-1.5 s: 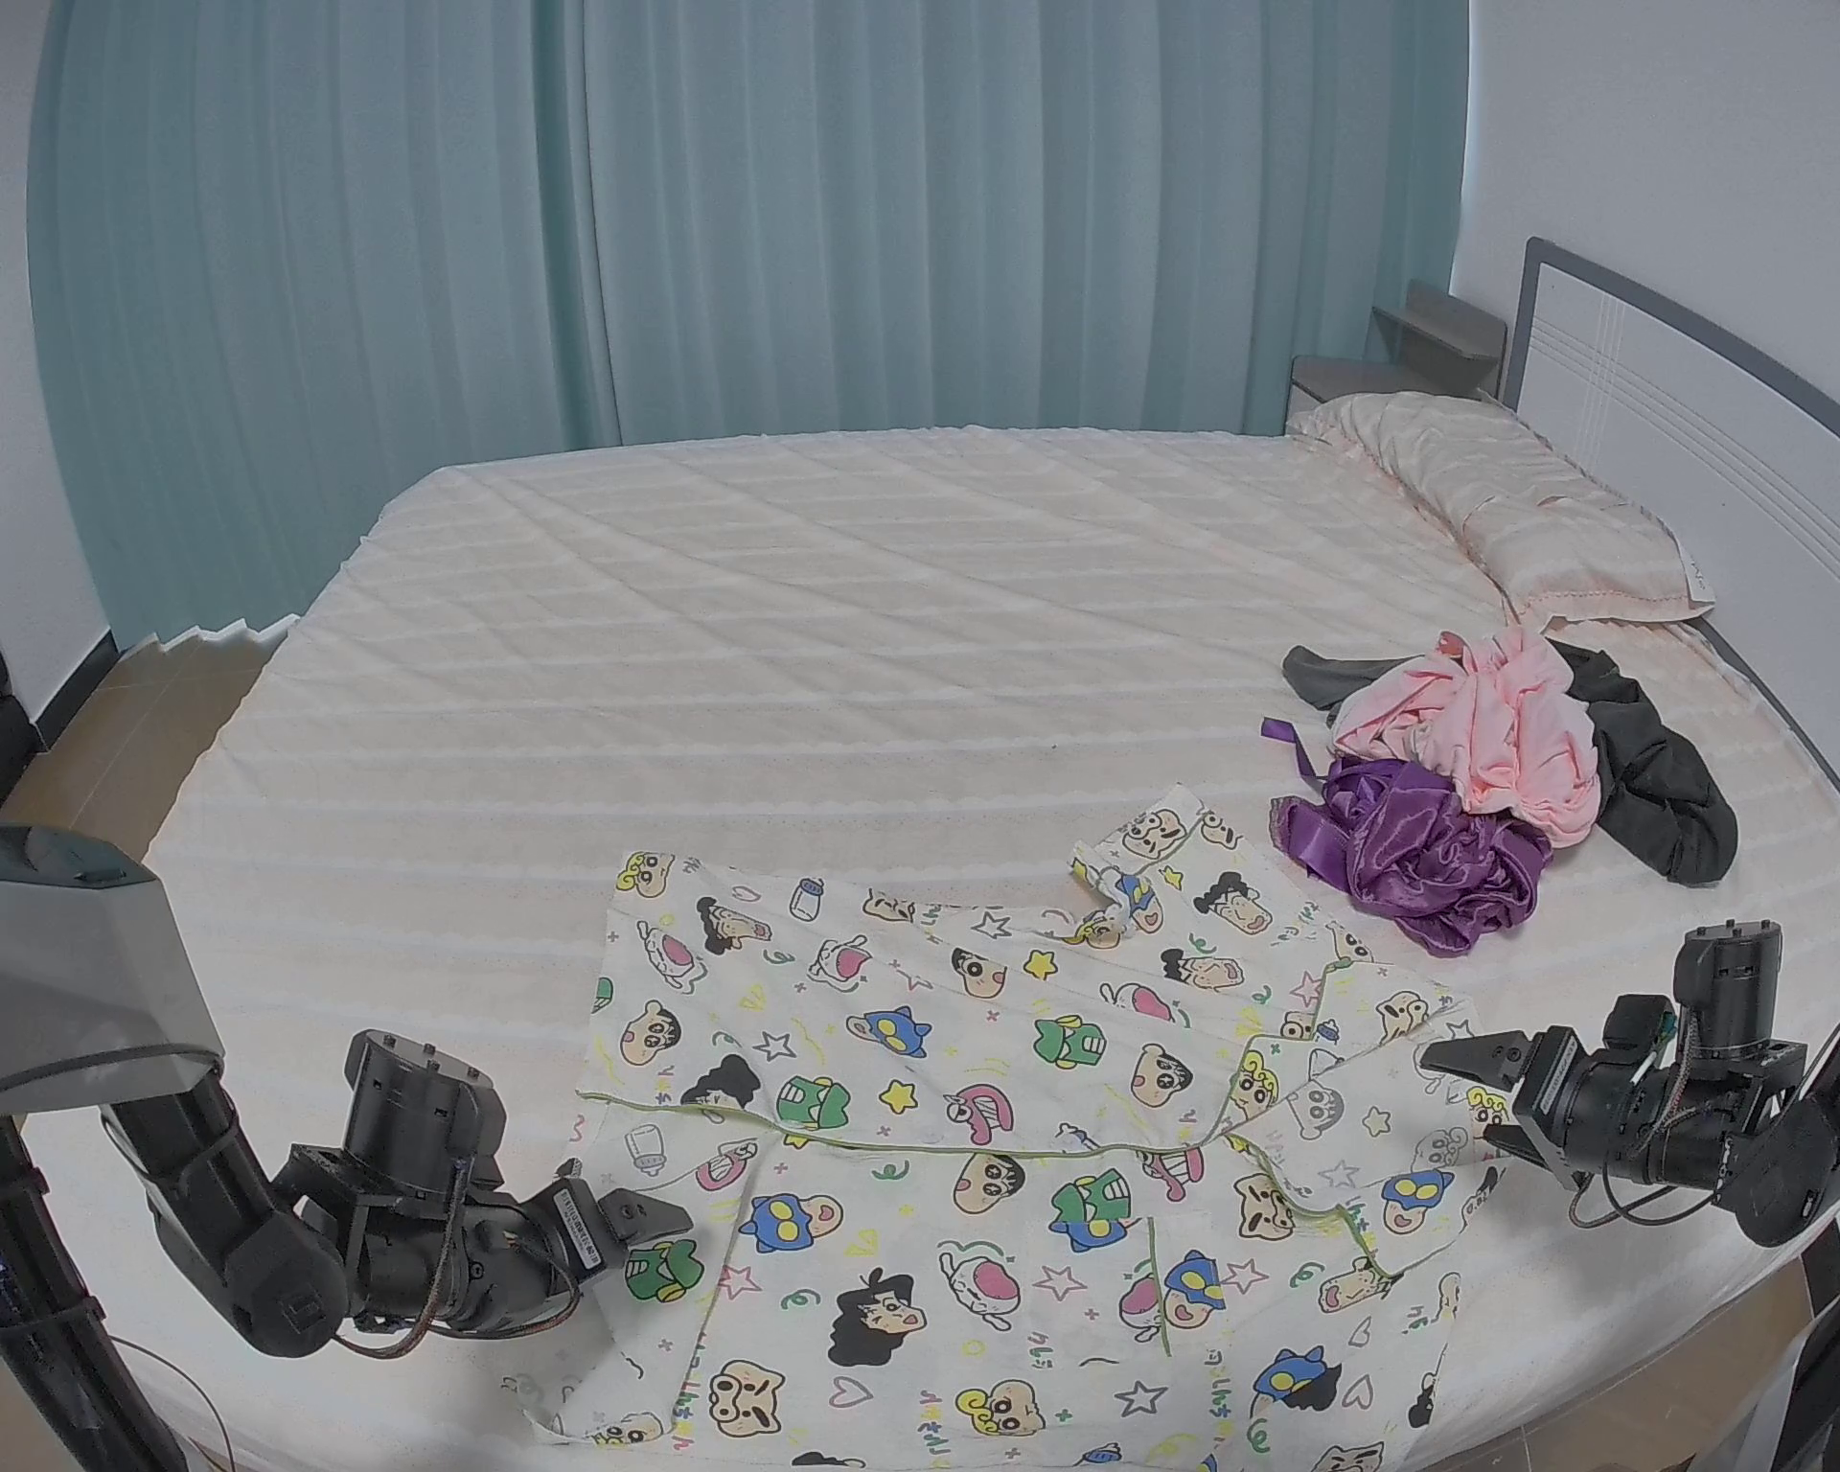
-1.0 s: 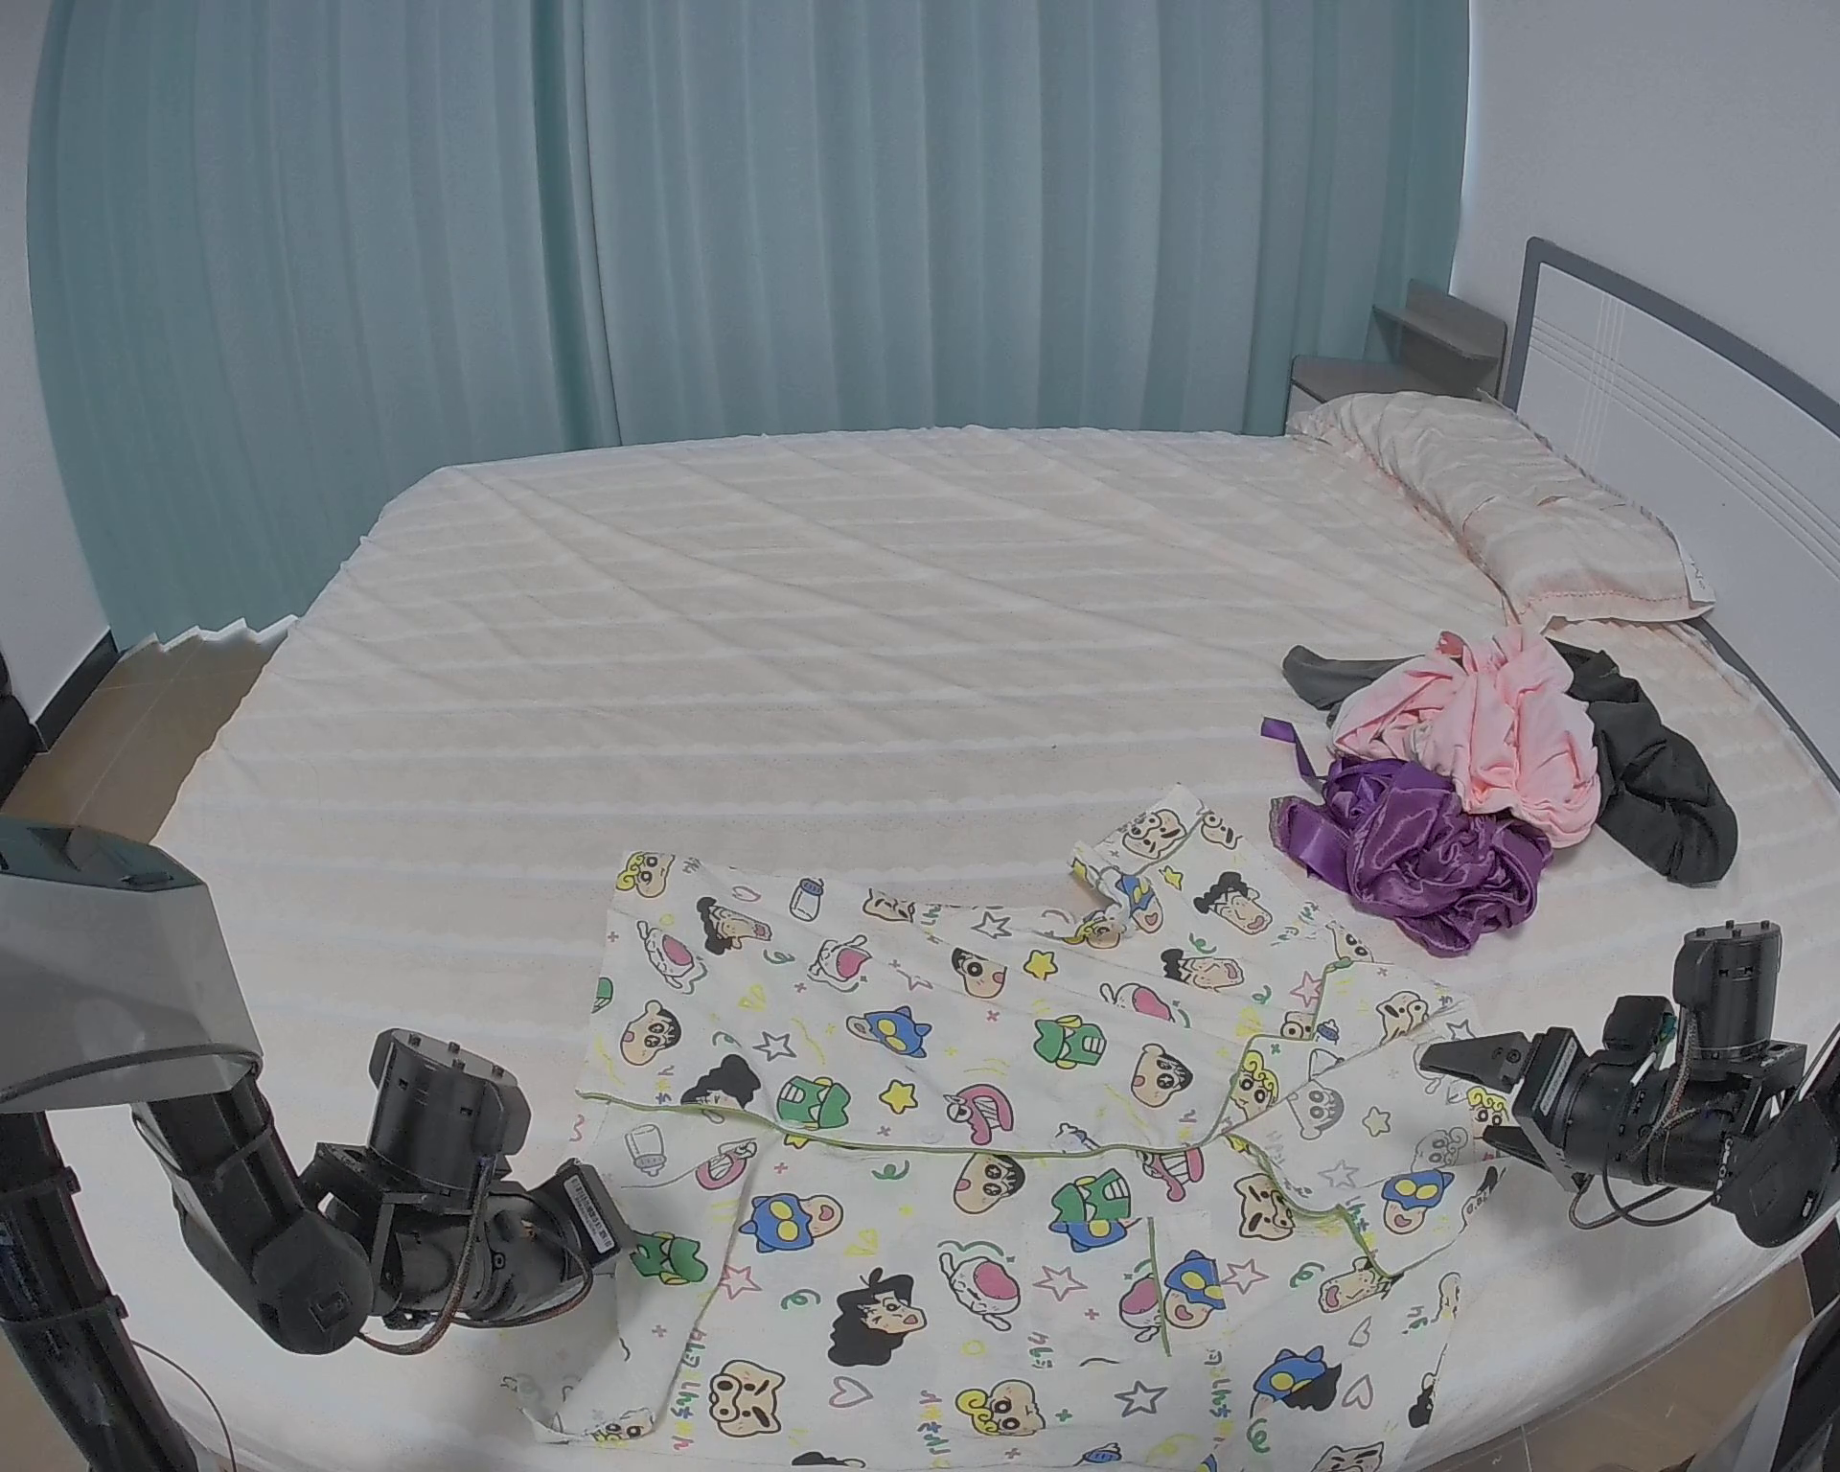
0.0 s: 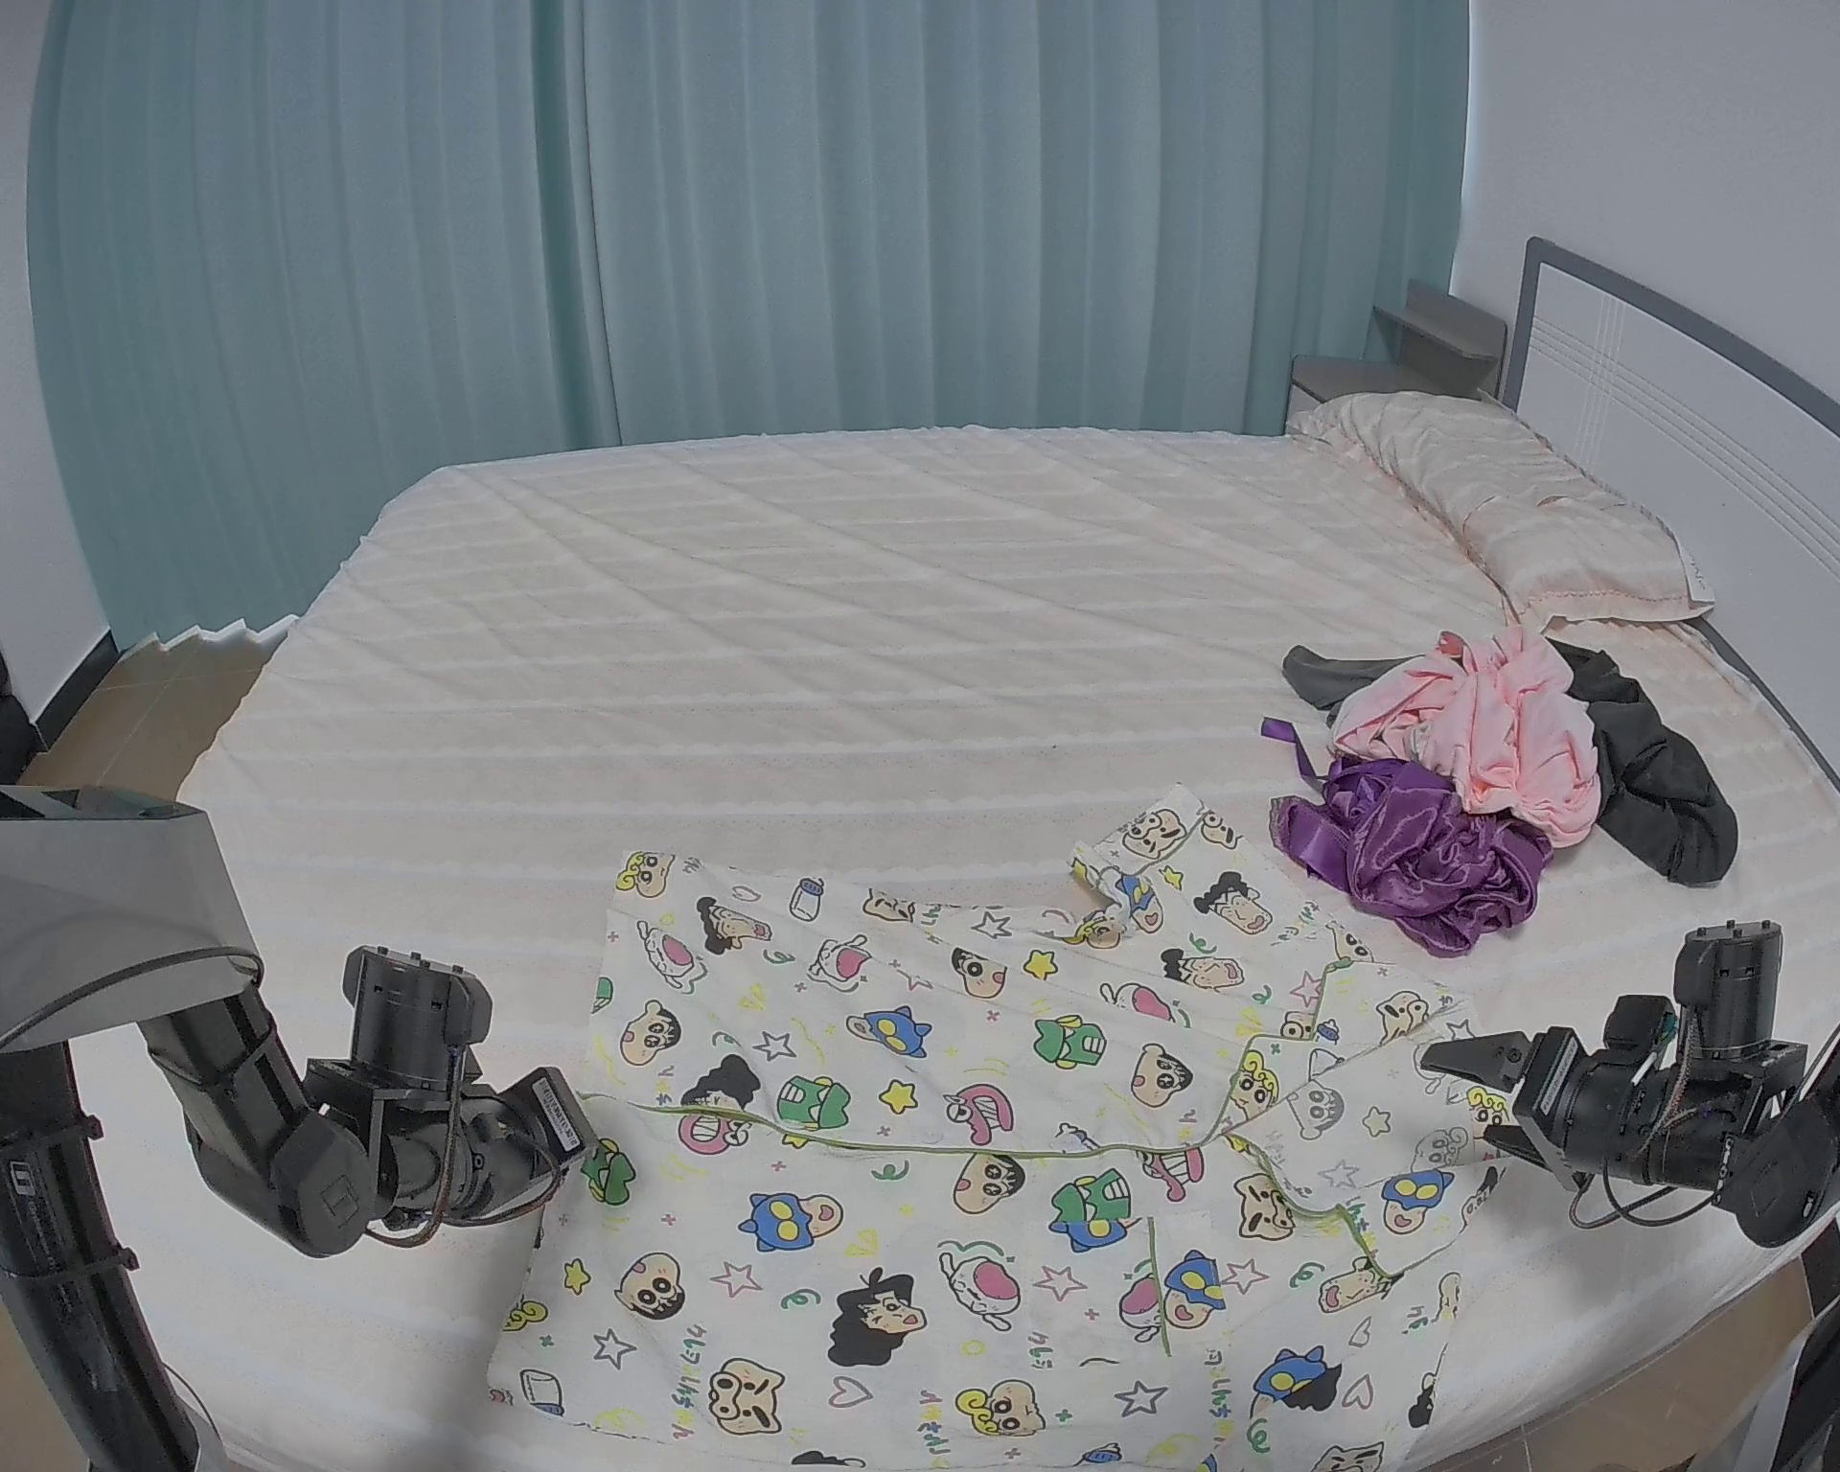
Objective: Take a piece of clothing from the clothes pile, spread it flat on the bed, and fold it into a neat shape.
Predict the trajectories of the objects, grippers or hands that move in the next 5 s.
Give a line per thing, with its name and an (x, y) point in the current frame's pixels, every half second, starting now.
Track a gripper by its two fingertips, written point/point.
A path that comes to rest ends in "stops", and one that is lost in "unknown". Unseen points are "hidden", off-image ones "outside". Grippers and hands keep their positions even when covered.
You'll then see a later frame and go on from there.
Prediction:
robot's left gripper: (578, 1136)/(584, 1133) (503, 1153)/(594, 1092) (519, 1067)/(611, 991) (573, 1070)/(646, 1013) (582, 1074)/(587, 1070) (555, 1113)/(561, 1110) (503, 1123)/(597, 1066) (457, 1109)/(557, 1037) (486, 1129)/(576, 1041) (499, 1166)/(590, 1078) (495, 1178)/(586, 1090)
robot's right gripper: (1431, 1055)/(1490, 1129) (1431, 1055)/(1490, 1129) (1431, 1056)/(1490, 1130) (1429, 1059)/(1488, 1133) (1427, 1063)/(1487, 1136) (1426, 1063)/(1487, 1137) (1433, 1032)/(1491, 1107) (1391, 914)/(1452, 992) (1295, 841)/(1377, 897) (1237, 840)/(1323, 881) (1198, 854)/(1285, 889)

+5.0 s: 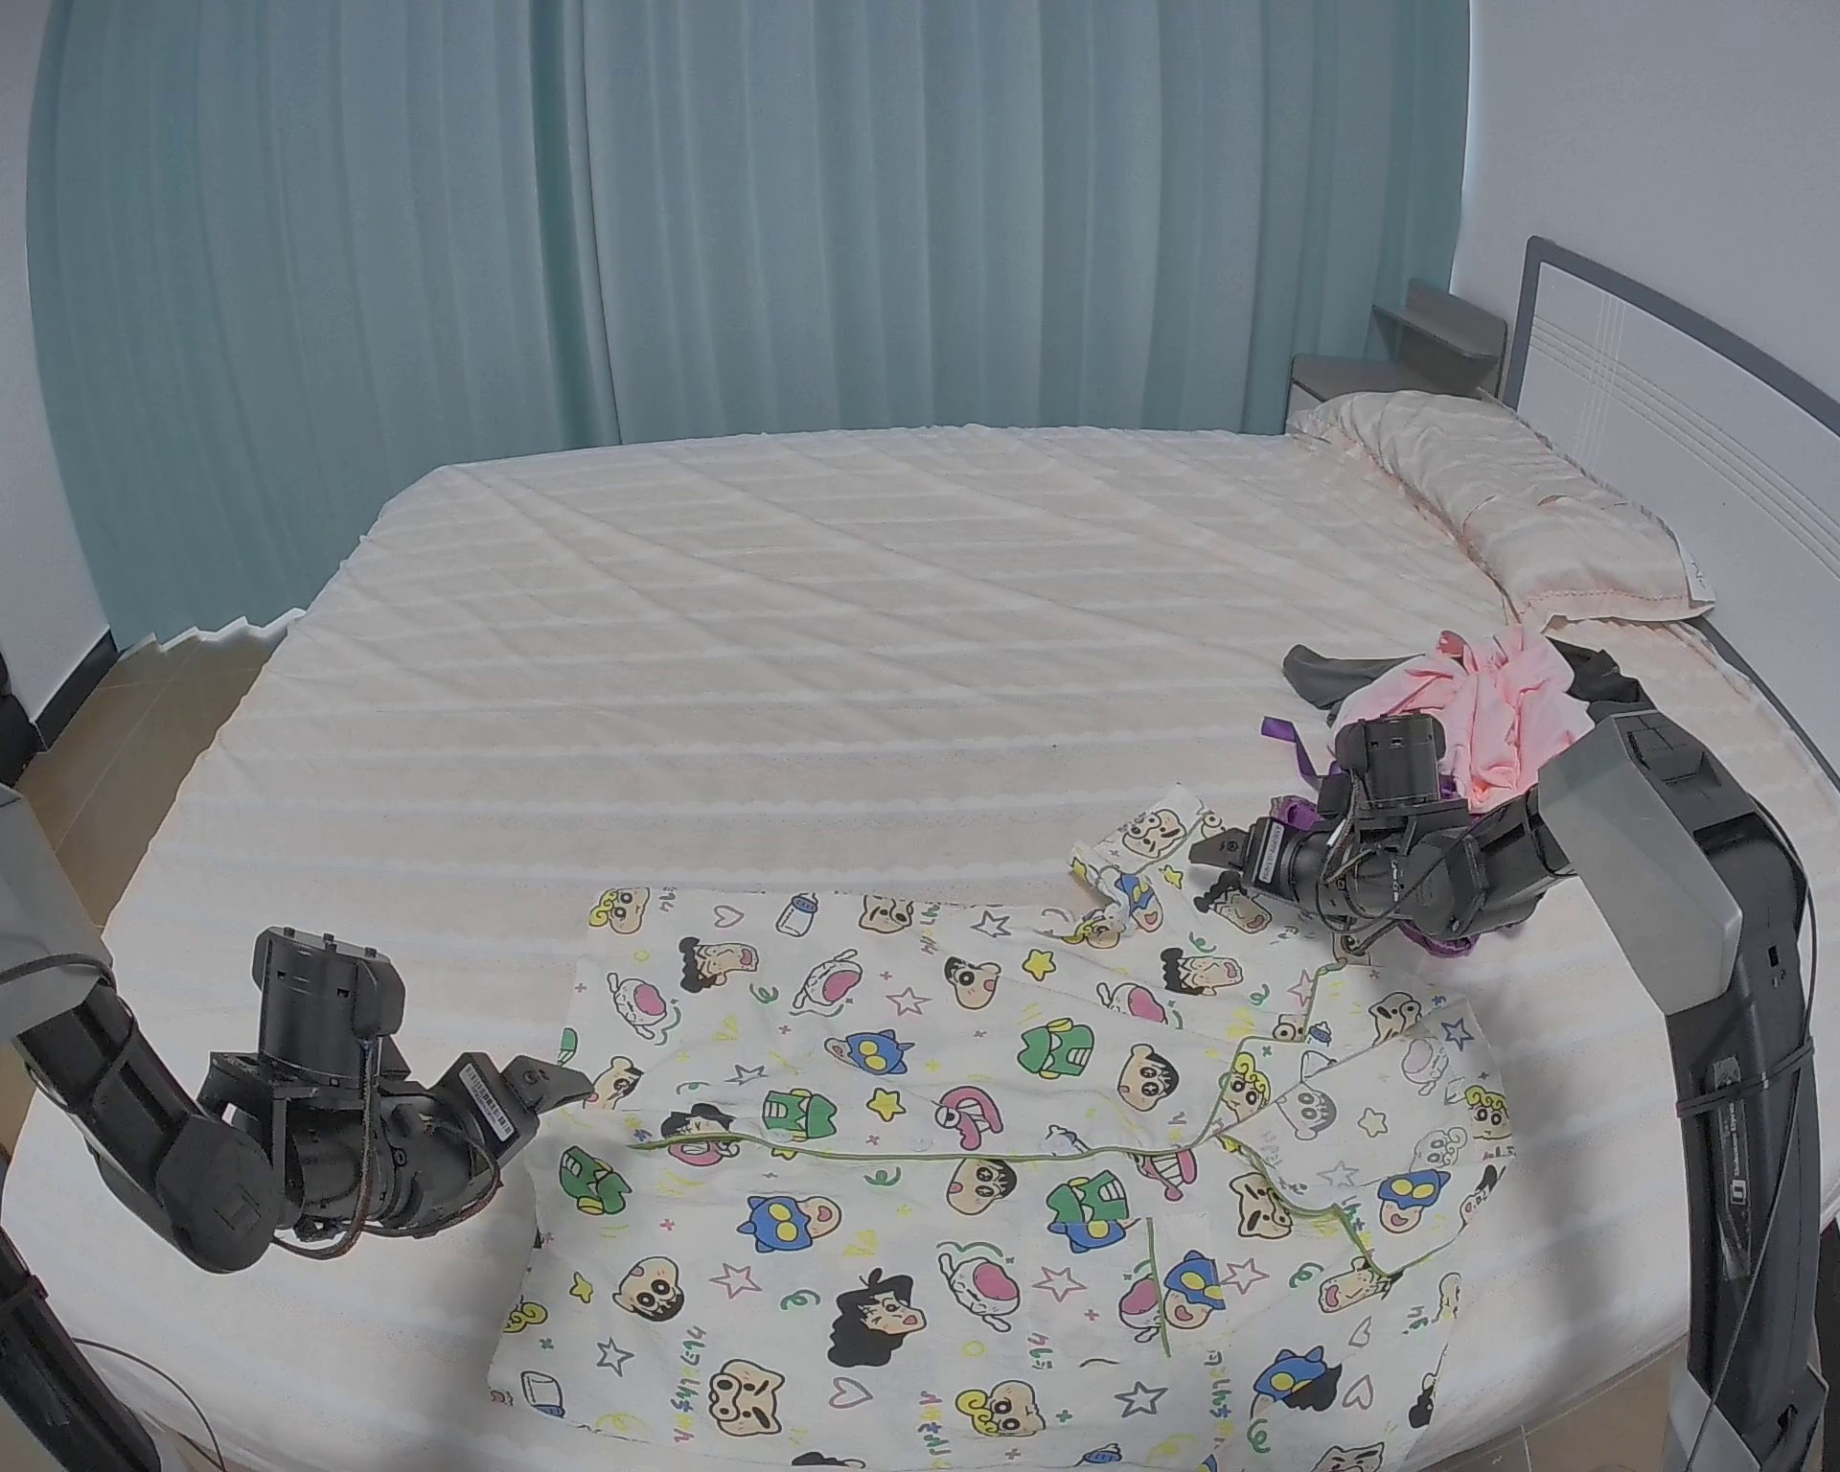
robot's left gripper: (495, 1178)/(586, 1090) (496, 1179)/(587, 1090) (494, 1178)/(585, 1089) (493, 1175)/(583, 1086) (485, 1086)/(567, 990) (531, 960)/(623, 884) (579, 963)/(667, 897) (614, 915)/(620, 911) (550, 889)/(554, 885) (554, 886)/(559, 882) (565, 887)/(569, 883)
robot's right gripper: (1198, 854)/(1285, 889) (1256, 858)/(1260, 861) (1296, 816)/(1300, 819) (1273, 774)/(1338, 829) (1274, 799)/(1352, 858) (1288, 856)/(1370, 909) (1290, 866)/(1374, 917) (1295, 874)/(1379, 926) (1296, 877)/(1379, 929) (1278, 854)/(1360, 903) (1242, 903)/(1282, 918)

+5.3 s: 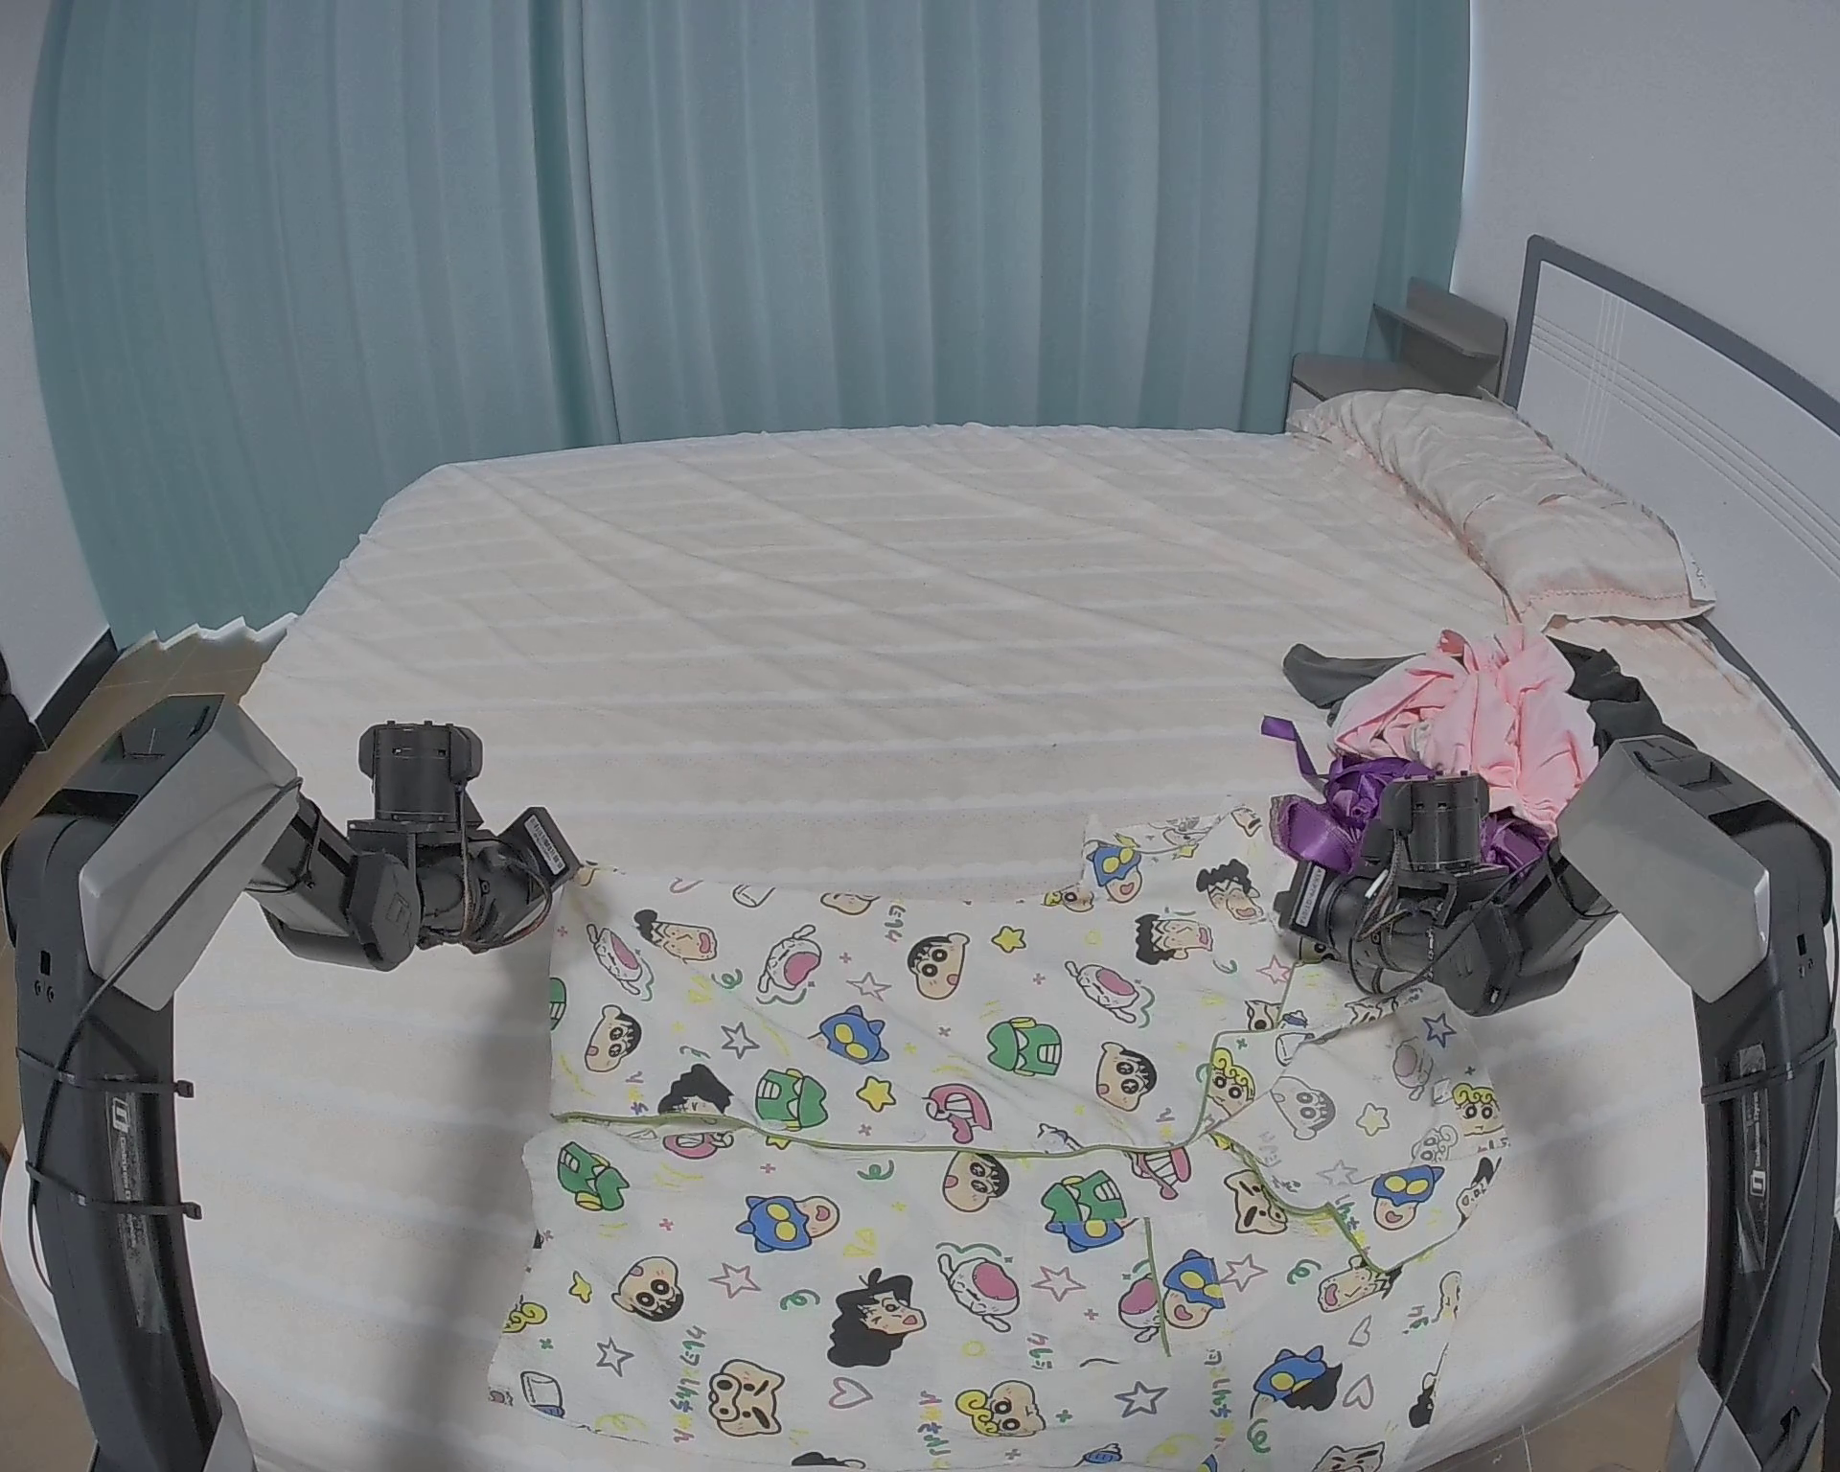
white cartoon-print pajama shirt: (998, 1176) (1000, 1171) (1004, 1171) (1007, 1167) (1008, 1135) (1007, 1090) (1003, 1051) stops
robot's left gripper: (561, 876)/(566, 872) (573, 850)/(578, 846) (558, 865)/(590, 840) (501, 880)/(585, 808) (445, 999)/(537, 920) (454, 1222)/(556, 1145) (477, 1205)/(591, 1159) (513, 1224)/(624, 1188) (546, 1267)/(553, 1266) (512, 1316)/(519, 1316) (466, 1324)/(558, 1322)
robot's right gripper: (1285, 899)/(1289, 901) (1302, 878)/(1307, 880) (1301, 867)/(1317, 876) (1315, 841)/(1397, 889) (1398, 894)/(1477, 962) (1447, 1002)/(1507, 1095) (1422, 1058)/(1490, 1138) (1415, 1079)/(1488, 1153) stops

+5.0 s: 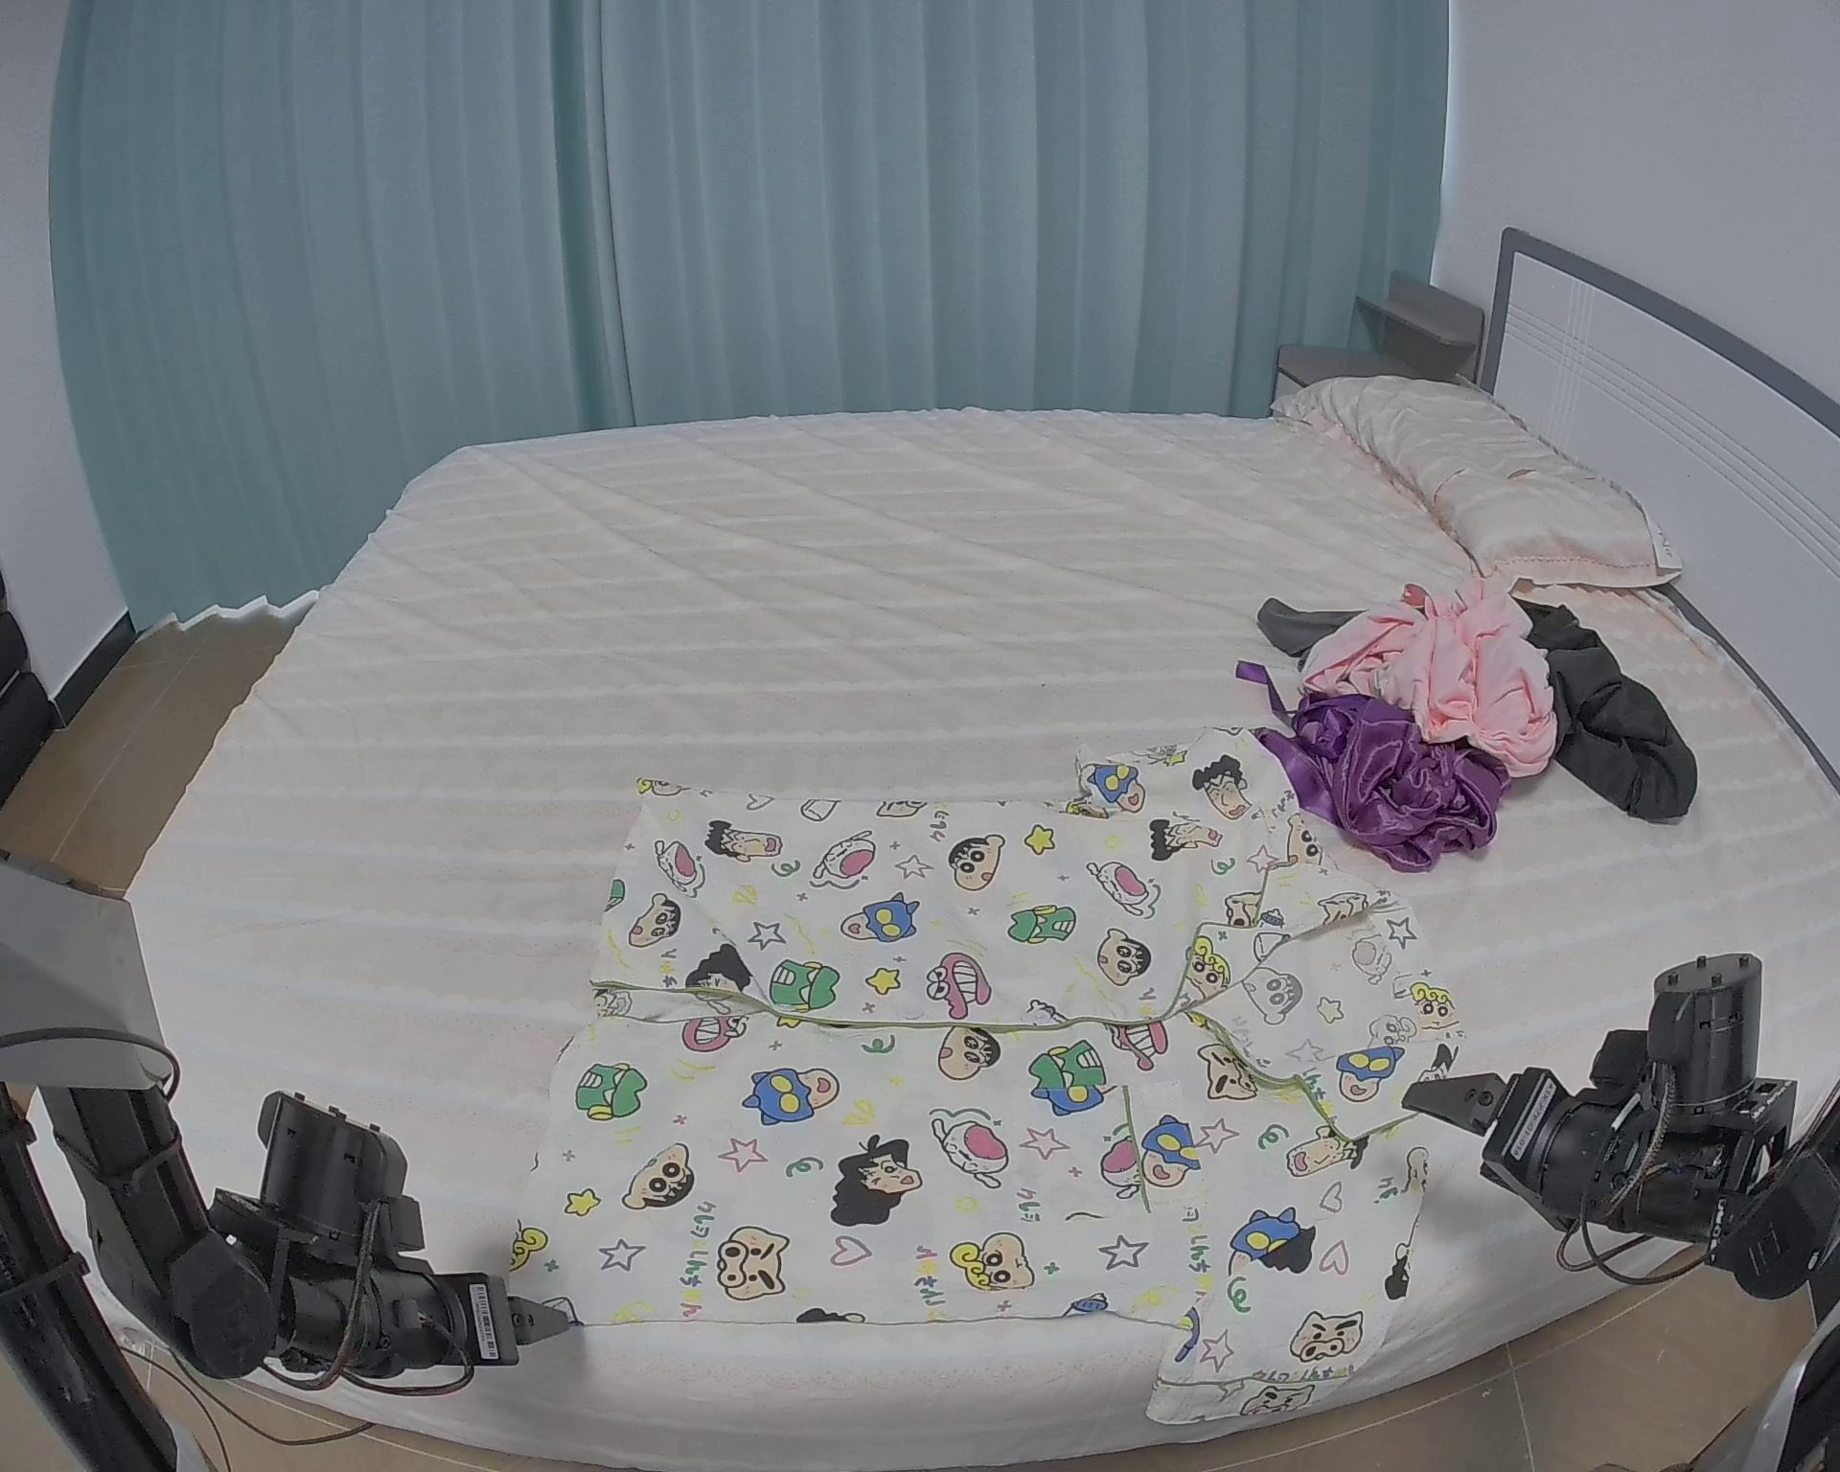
white cartoon-print pajama shirt: (998, 1052) (998, 1052) (998, 1052) (998, 1052) (1001, 1052) (1003, 1048) (1004, 1040) (1006, 1022) stops
robot's left gripper: (466, 1324)/(558, 1322) (465, 1339)/(571, 1286) (516, 1319)/(620, 1253) (541, 1291)/(573, 1269) (553, 1263)/(559, 1259) (554, 1237)/(560, 1232) stops
robot's right gripper: (1412, 1093)/(1486, 1164) (1409, 1116)/(1487, 1180) (1402, 1121)/(1480, 1184) (1402, 1122)/(1480, 1185) (1393, 1138)/(1474, 1200) (1343, 1130)/(1436, 1163) (1355, 1135)/(1387, 1146) (1387, 1022)/(1392, 1024) (1345, 1012)/(1424, 1049) (1423, 1028)/(1499, 1076) (1352, 1198)/(1439, 1223)

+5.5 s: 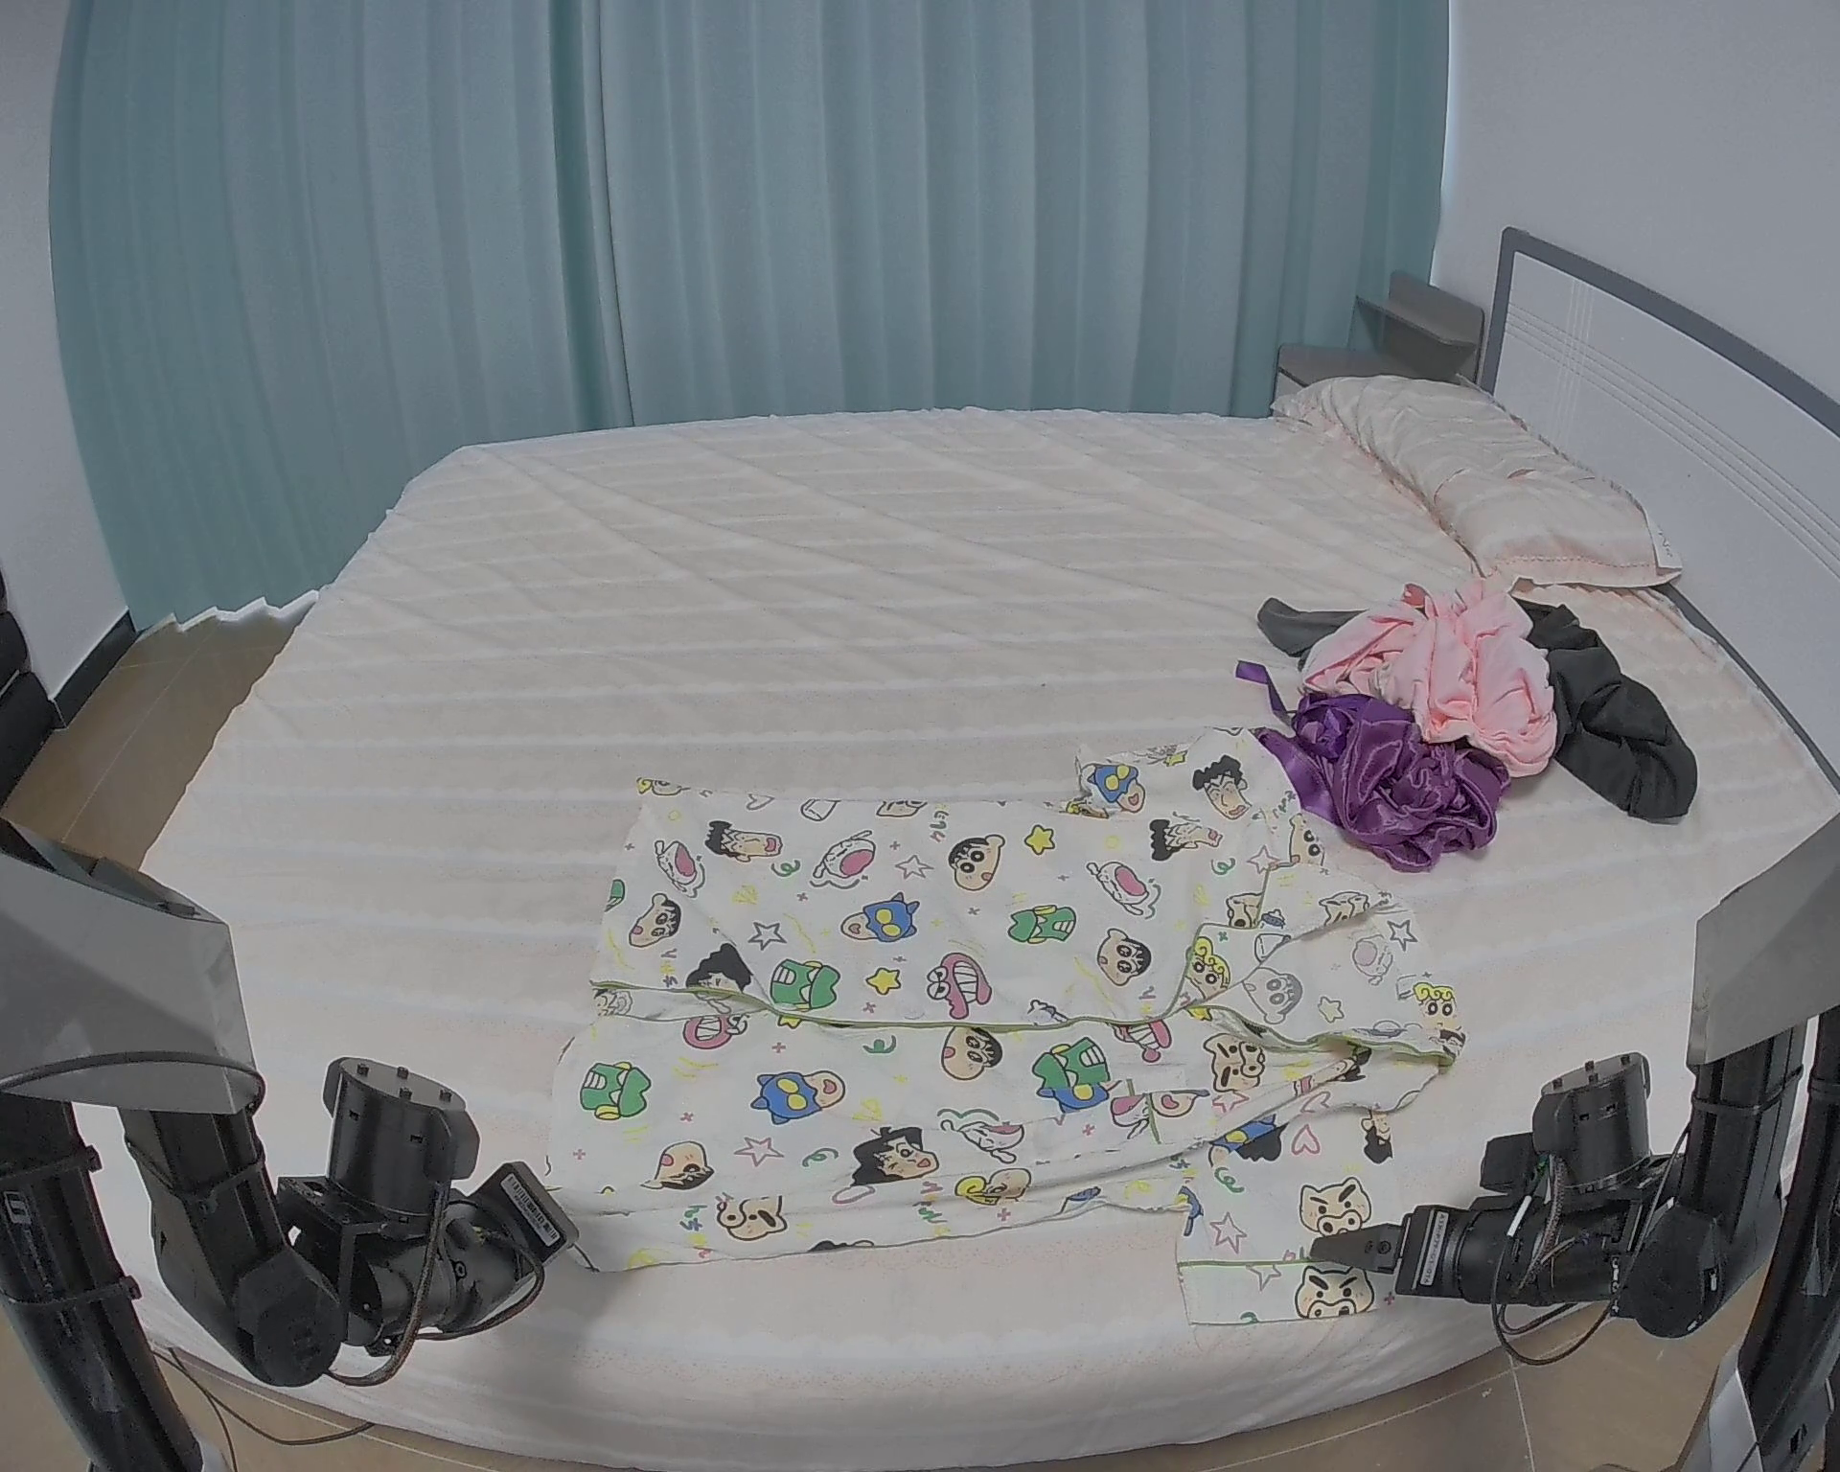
white cartoon-print pajama shirt: (1003, 1009) (1006, 1012) (1014, 1041) (1013, 1063) (1014, 1087) (1015, 1105) (1018, 1114) (1024, 1076) (1025, 1040) (1017, 1021) (1015, 1013)
robot's left gripper: (556, 1230)/(562, 1225) (555, 1230)/(561, 1225) (547, 1237)/(553, 1232) (543, 1292)/(550, 1289) (545, 1359)/(553, 1358) (539, 1404)/(548, 1403) (540, 1392)/(549, 1391) (545, 1249)/(552, 1245) (568, 1150)/(575, 1145) (578, 1087)/(585, 1082) (601, 1060)/(607, 1054)
robot's right gripper: (1317, 1249)/(1411, 1263) (1372, 1270)/(1378, 1271) (1432, 1318)/(1439, 1319) (1466, 1316)/(1473, 1316) (1486, 1352)/(1493, 1352) (1496, 1382)/(1503, 1381) (1501, 1370)/(1508, 1369) (1511, 1276)/(1517, 1276) (1495, 1149)/(1501, 1152) (1443, 1043)/(1448, 1046) (1403, 1013)/(1409, 1017)

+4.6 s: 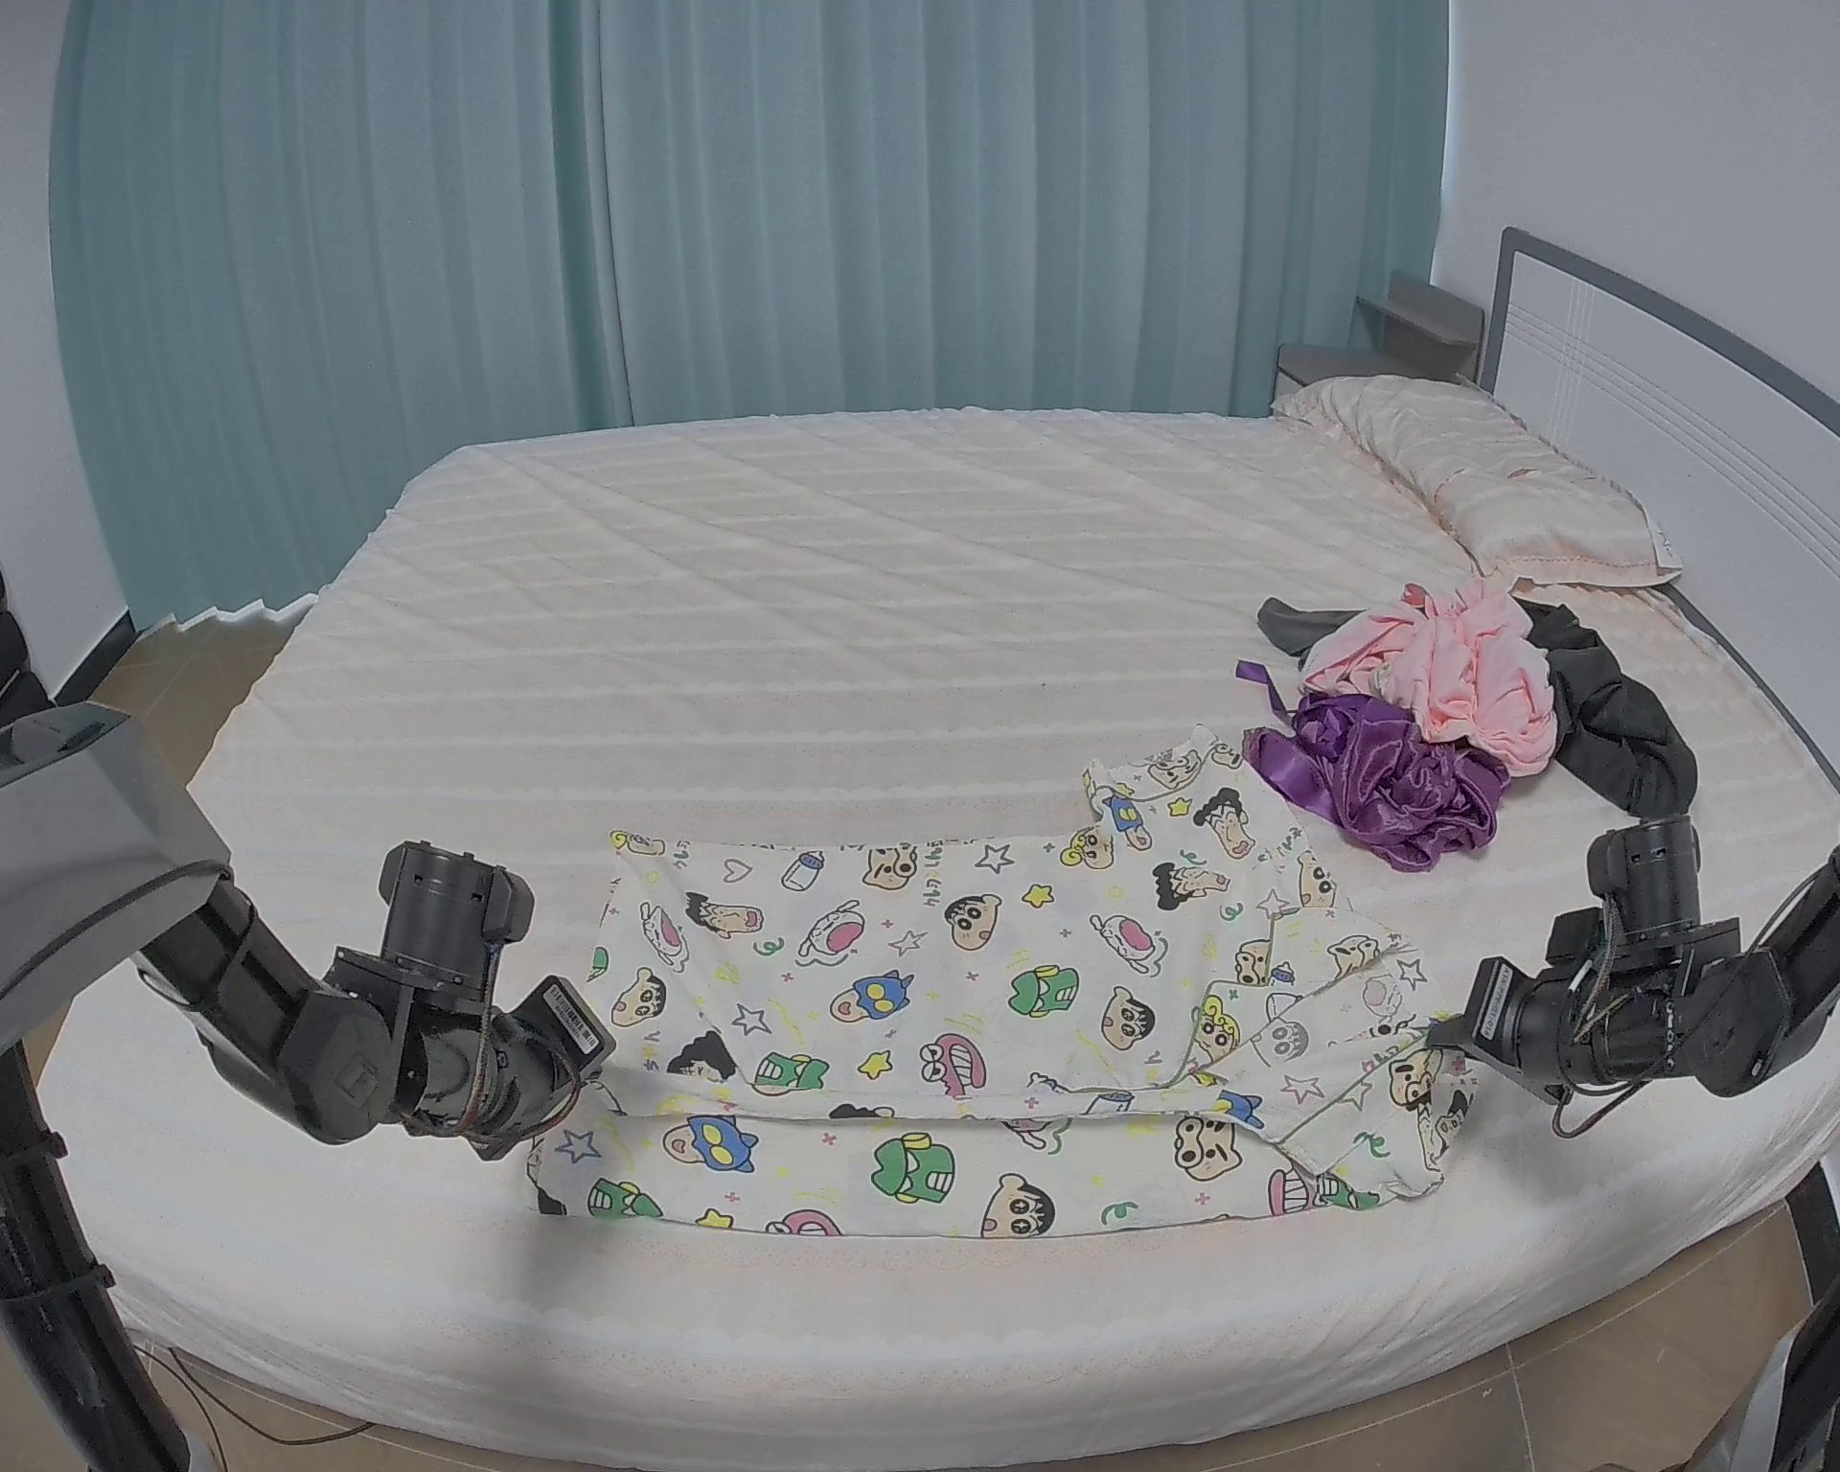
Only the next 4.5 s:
robot's left gripper: (586, 1076)/(592, 1070) (601, 1059)/(606, 1053) (601, 1055)/(610, 1046) (533, 1099)/(614, 998) (518, 1122)/(581, 996) (529, 1150)/(592, 1026) stops
robot's right gripper: (1434, 1037)/(1440, 1041) (1401, 1011)/(1406, 1015) (1386, 1004)/(1394, 1012) (1380, 939)/(1443, 1037) (1383, 953)/(1445, 1060) (1348, 946)/(1415, 1044) (1370, 1006)/(1376, 1014) (1388, 995)/(1393, 1000) (1403, 1037)/(1408, 1042) (1406, 1098)/(1434, 1117)

